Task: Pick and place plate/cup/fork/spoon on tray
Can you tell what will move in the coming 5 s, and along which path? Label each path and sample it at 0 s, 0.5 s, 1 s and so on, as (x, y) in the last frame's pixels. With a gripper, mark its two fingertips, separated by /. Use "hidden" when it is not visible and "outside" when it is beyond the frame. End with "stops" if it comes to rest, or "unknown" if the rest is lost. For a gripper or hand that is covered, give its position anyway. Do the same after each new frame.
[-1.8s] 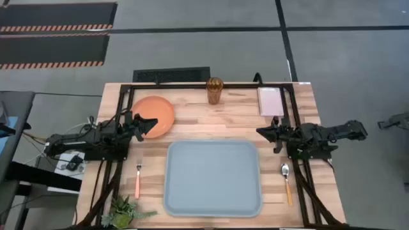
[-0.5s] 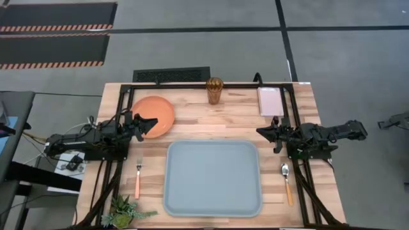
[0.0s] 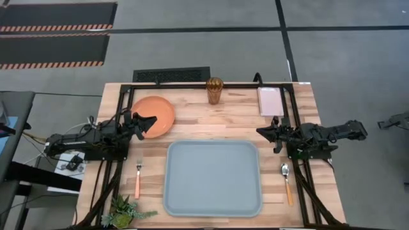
robot's left gripper: (157, 117)/(157, 119) (155, 115)/(155, 115) (146, 102)/(141, 104) (151, 93)/(161, 96) (157, 92)/(167, 96) (167, 90)/(176, 94) (174, 88)/(182, 91) (175, 89)/(183, 92) (175, 89)/(183, 92) (174, 88)/(182, 91) (179, 87)/(186, 93)
robot's right gripper: (256, 131)/(256, 130) (259, 126)/(259, 125) (275, 107)/(274, 107) (276, 105)/(275, 99) (249, 101)/(254, 96) (233, 83)/(242, 79) (238, 77)/(247, 74) (227, 83)/(236, 82) (223, 87)/(231, 86) (217, 86)/(225, 85) (220, 90)/(221, 90)

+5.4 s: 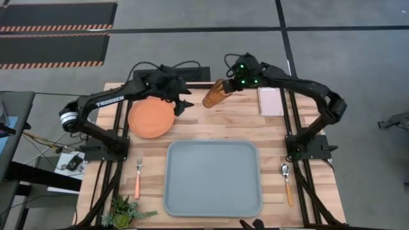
amber textured cup: (217, 93) (213, 102) (212, 103) (211, 106) (211, 110) (210, 111) (210, 107) stops
robot's left gripper: (192, 93)/(194, 104) (207, 92)/(210, 105) (210, 92)/(212, 104) (211, 96)/(213, 107) (212, 101)/(213, 113) (207, 101)/(208, 113) (197, 94)/(204, 102) (197, 91)/(207, 96) (198, 97)/(207, 101) (201, 103)/(210, 107) (205, 104)/(210, 105)
robot's right gripper: (223, 89)/(224, 88) (219, 96)/(219, 96) (217, 96)/(217, 96) (215, 100)/(216, 100) (215, 104)/(215, 103) (215, 104)/(215, 103) (217, 99)/(217, 99) (219, 97)/(219, 97) (216, 101)/(217, 101) stops

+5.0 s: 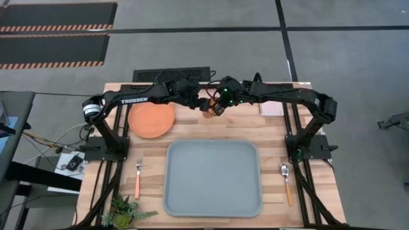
amber textured cup: (212, 107) (213, 108) (214, 112) (215, 115) (219, 114) (220, 115) (218, 116) (213, 117) (195, 127) (187, 140) (197, 139)
robot's left gripper: (205, 104)/(210, 105) (207, 104)/(208, 104) (206, 106)/(206, 106) (206, 106)/(206, 106) (209, 106)/(209, 106) (209, 105)/(209, 105) (208, 107)/(208, 107) (204, 107)/(204, 107) (184, 114)/(184, 114) (176, 132)/(176, 132) (174, 137)/(174, 137)
robot's right gripper: (216, 102)/(217, 101) (216, 103)/(217, 102) (212, 105)/(216, 101) (210, 104)/(215, 99) (208, 104)/(213, 97) (208, 101)/(213, 92) (207, 97)/(211, 87) (216, 86)/(220, 76) (241, 83)/(247, 74) (248, 87)/(254, 77) (249, 88)/(255, 79)

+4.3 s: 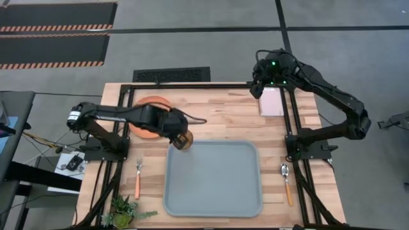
amber textured cup: (183, 140) (193, 139) (202, 139) (216, 141) (231, 144) (232, 144) stops
robot's left gripper: (177, 131)/(177, 131) (175, 137)/(175, 137) (186, 137)/(186, 137) (220, 127)/(220, 127) (230, 136)/(230, 136) (228, 133)/(228, 133) (228, 135)/(228, 135) (231, 132)/(232, 136) (233, 132)/(236, 140) (215, 106)/(219, 114) (165, 83)/(172, 89)
robot's right gripper: (246, 83)/(252, 74) (249, 88)/(255, 78) (250, 89)/(256, 80) (257, 88)/(263, 79) (264, 84)/(271, 76) stops

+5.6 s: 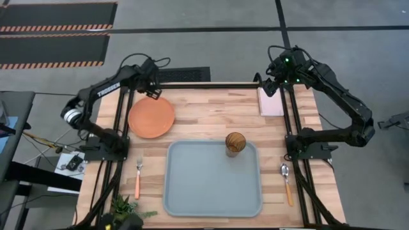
orange plate: (151, 117) (151, 117) (151, 117) (151, 117) (152, 118) (154, 122) (157, 122) (164, 116) (172, 109) (174, 111) (177, 110)
potted succulent plant: (124, 214) (124, 214) (124, 214) (124, 214) (128, 214) (137, 215) (138, 215) stops
robot's left gripper: (143, 88)/(150, 92) (143, 94)/(149, 99) (145, 95)/(150, 99) (145, 95)/(151, 99) (150, 101)/(156, 105) (155, 95)/(162, 99) (148, 99)/(156, 103) (148, 101)/(153, 104) (152, 103)/(153, 103) (155, 103)/(155, 103) (158, 98)/(158, 98)

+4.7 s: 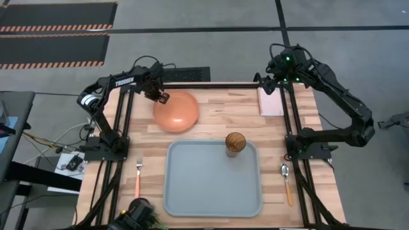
orange plate: (176, 111) (178, 109) (183, 110) (187, 121) (187, 146) (197, 161) (207, 176) (213, 181) (218, 183) (222, 181) (224, 181)
robot's left gripper: (157, 101)/(157, 101) (158, 97)/(158, 97) (161, 92)/(161, 92) (164, 103)/(164, 103) (166, 126)/(166, 126) (174, 146)/(174, 146) (185, 159)/(185, 159) (192, 163)/(192, 163) (196, 163)/(196, 163) (199, 166)/(199, 166) (200, 168)/(200, 168)

